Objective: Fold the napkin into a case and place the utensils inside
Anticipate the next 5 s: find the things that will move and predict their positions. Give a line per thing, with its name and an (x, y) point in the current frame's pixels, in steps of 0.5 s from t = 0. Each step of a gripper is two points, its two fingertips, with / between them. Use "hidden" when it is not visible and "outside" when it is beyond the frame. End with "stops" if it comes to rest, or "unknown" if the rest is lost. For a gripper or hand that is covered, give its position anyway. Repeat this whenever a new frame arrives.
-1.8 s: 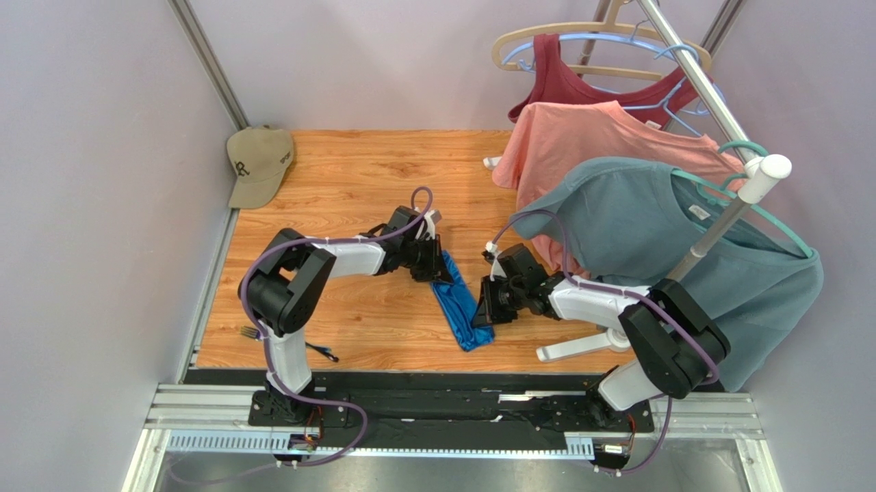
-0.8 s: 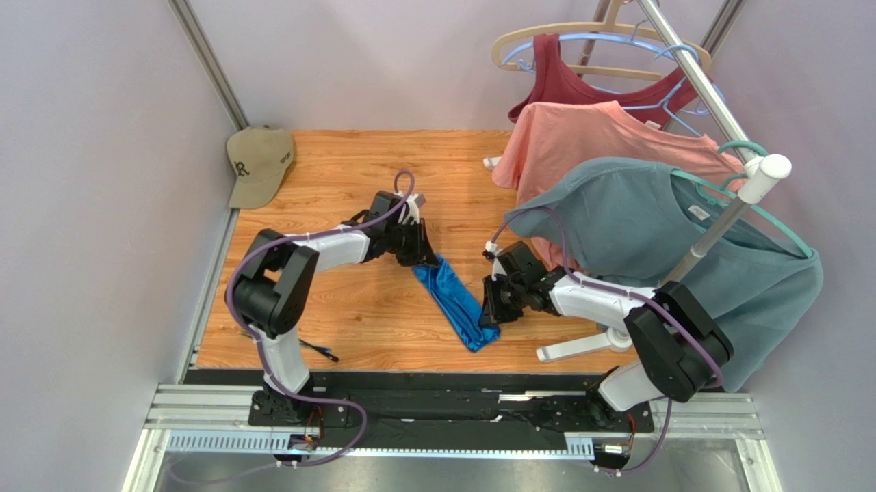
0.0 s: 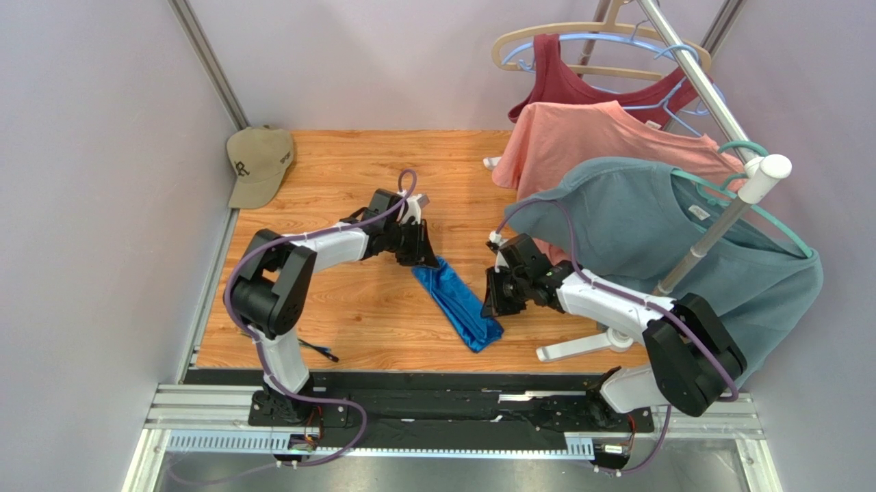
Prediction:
blue folded napkin: (456, 303) (461, 309) (458, 310) (455, 310) (457, 310) (455, 309) (436, 294) (397, 265) (382, 266) (393, 274) (402, 279)
robot's left gripper: (439, 265)/(439, 265) (444, 289)/(444, 289) (437, 291)/(437, 291) (399, 248)/(399, 248) (389, 269)/(390, 269) (388, 269)/(388, 269) (384, 273)/(384, 273) (379, 277)/(380, 277) (373, 275)/(374, 275) (377, 272)/(378, 272) (396, 274)/(396, 274)
robot's right gripper: (482, 315)/(482, 315) (480, 336)/(480, 336) (479, 329)/(481, 329) (445, 313)/(467, 298) (448, 337)/(470, 316) (448, 328)/(456, 321) (443, 314)/(443, 314) (389, 268)/(389, 268) (377, 272)/(377, 272) (394, 279)/(395, 280) (416, 288)/(427, 294)

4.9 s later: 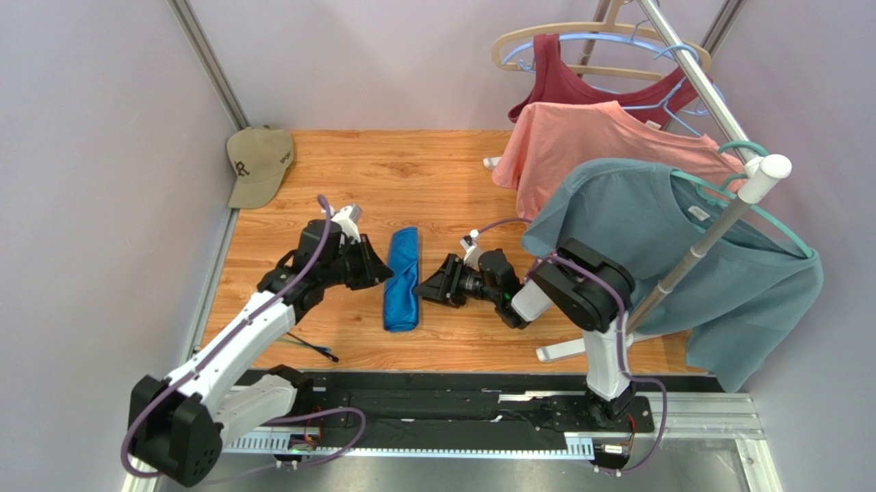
blue folded napkin: (402, 279) (402, 279) (398, 283) (397, 281) (399, 276) (401, 263) (401, 254) (401, 255) (400, 256) (400, 257) (406, 246)
robot's left gripper: (392, 273)/(392, 273) (415, 305)/(415, 305) (403, 314)/(404, 314) (404, 316)/(404, 316) (395, 327)/(395, 327) (369, 286)/(369, 286) (365, 253)/(367, 251) (374, 247)/(374, 247) (377, 220)/(378, 220) (377, 256)/(377, 256) (384, 228)/(384, 228)
robot's right gripper: (414, 288)/(422, 293) (419, 260)/(434, 260) (403, 249)/(415, 248) (400, 246)/(406, 244) (414, 258)/(419, 257) (430, 255)/(435, 256) (425, 251)/(433, 255) (427, 251)/(433, 251) (429, 258)/(434, 260) stops

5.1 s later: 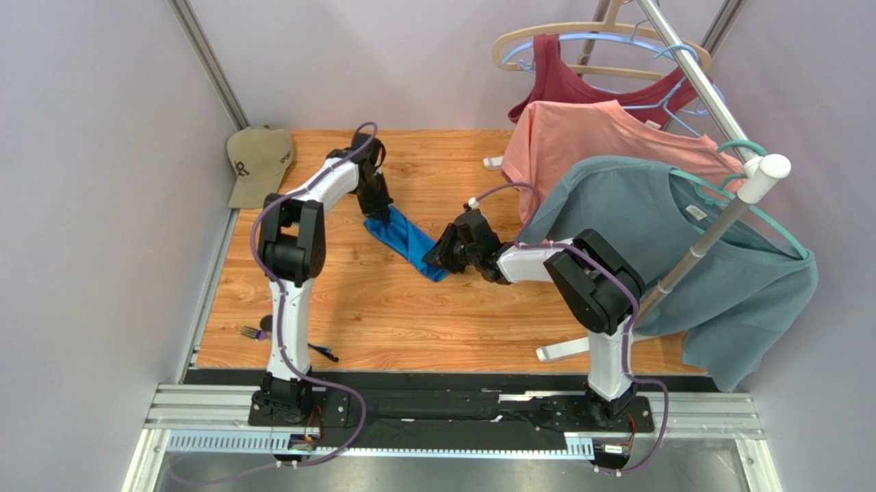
black spoon: (296, 338) (296, 338) (296, 338) (296, 338) (296, 338) (296, 338) (296, 338) (297, 336) (307, 316) (339, 267) (386, 244)
robot's left gripper: (389, 220)/(389, 220) (412, 197)/(413, 197) (391, 165)/(392, 165) (384, 208)/(385, 207) (296, 286)/(308, 272) (298, 335)/(306, 323) (288, 334)/(294, 324) (292, 339)/(297, 330) (299, 326)/(299, 326) (332, 255)/(332, 255) (390, 242)/(390, 242)
robot's right gripper: (424, 259)/(428, 262) (398, 254)/(404, 257) (389, 240)/(400, 241) (391, 263)/(393, 263) (390, 263)/(407, 265) (403, 266)/(419, 263) (404, 266)/(419, 262) (405, 266)/(419, 262) (409, 261)/(424, 257) (406, 248)/(424, 246) (395, 215)/(411, 218)

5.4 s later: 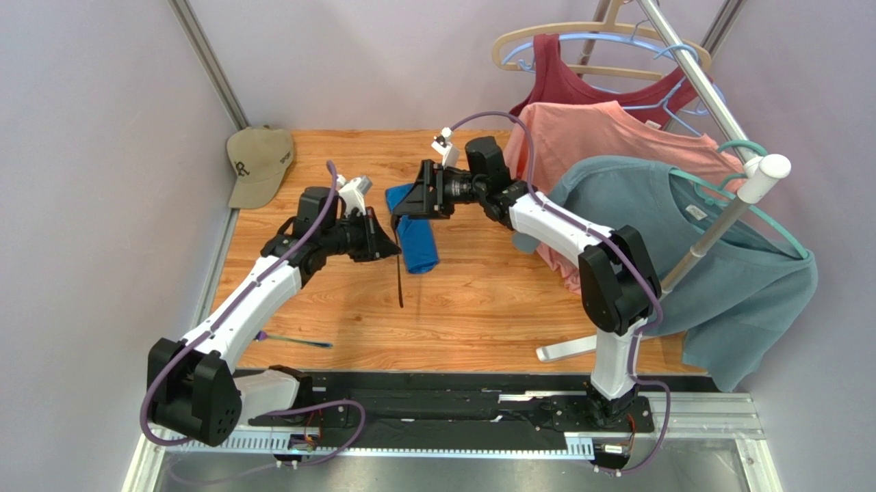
black spoon: (398, 256) (411, 251) (426, 245) (424, 241) (429, 247) (431, 244) (430, 240) (427, 233) (413, 198) (405, 175) (414, 173)
robot's left gripper: (400, 251)/(400, 251) (401, 248)/(413, 248) (421, 256)/(425, 257) (429, 256)/(429, 256) (434, 265)/(434, 265) (432, 263)/(432, 263) (433, 258)/(433, 258) (433, 255)/(433, 255) (405, 228)/(407, 227) (399, 253)/(399, 253) (422, 243)/(422, 243)
robot's right gripper: (394, 211)/(408, 215) (404, 216)/(404, 216) (434, 207)/(434, 207) (431, 196)/(446, 209) (438, 207)/(452, 196) (444, 201)/(450, 195) (440, 186)/(439, 184) (431, 189)/(430, 189) (417, 157)/(417, 157) (407, 146)/(407, 146) (420, 137)/(420, 137)

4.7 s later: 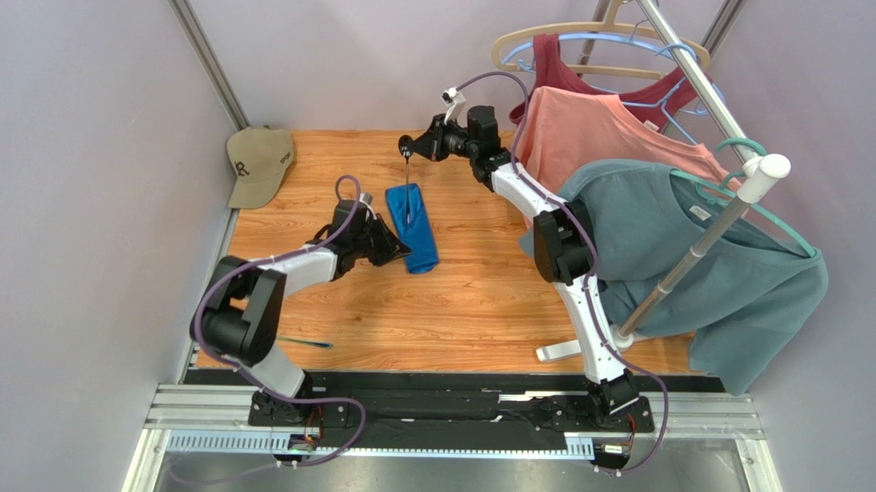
blue folded napkin: (412, 228) (412, 231) (411, 243) (409, 256) (410, 256) (411, 257) stops
black spoon: (407, 178) (416, 172) (417, 177) (415, 193) (417, 209) (418, 218) (420, 229) (419, 244) (418, 256) stops
robot's left gripper: (410, 250)/(410, 250) (428, 244)/(428, 244) (419, 272)/(419, 272) (416, 283)/(416, 283) (417, 283)/(417, 283) (410, 284)/(410, 284) (408, 298)/(408, 298) (410, 298)/(410, 298) (411, 299)/(411, 299) (368, 277)/(386, 266) (294, 338)/(305, 316)
robot's right gripper: (412, 144)/(412, 144) (425, 136)/(425, 136) (424, 147)/(424, 147) (419, 161)/(419, 161) (423, 184)/(423, 184) (422, 189)/(422, 189) (427, 201)/(427, 201) (429, 216)/(429, 216) (430, 229)/(431, 229) (427, 209)/(451, 213) (427, 254)/(459, 252)

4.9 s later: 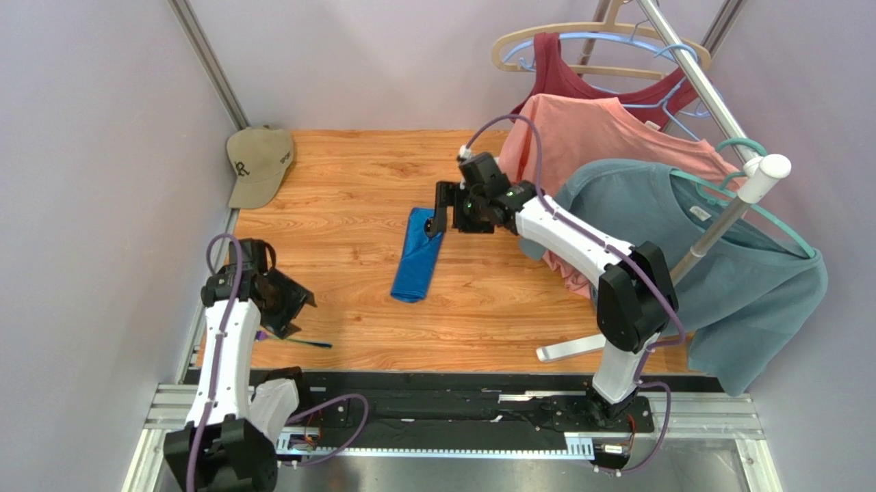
iridescent fork: (285, 339) (285, 339) (285, 336) (298, 314) (349, 265) (393, 275) (400, 275) (399, 267) (394, 265) (395, 262) (409, 228)
robot's left gripper: (300, 326)/(314, 305) (289, 350)/(297, 330) (288, 336)/(291, 328) (294, 317)/(294, 317) (353, 267)/(353, 267) (398, 275)/(398, 275) (402, 274)/(406, 275) (415, 289)/(415, 289) (412, 288)/(412, 288) (414, 286)/(414, 286) (388, 276)/(389, 275)
robot's right gripper: (434, 229)/(465, 230) (438, 257)/(470, 255) (446, 253)/(478, 252) (446, 246)/(478, 244) (429, 221)/(455, 219) (397, 224)/(410, 221) (401, 226)/(401, 226) (401, 219)/(406, 218) (400, 217)/(402, 217) (398, 215)/(398, 215) (424, 182)/(424, 182)

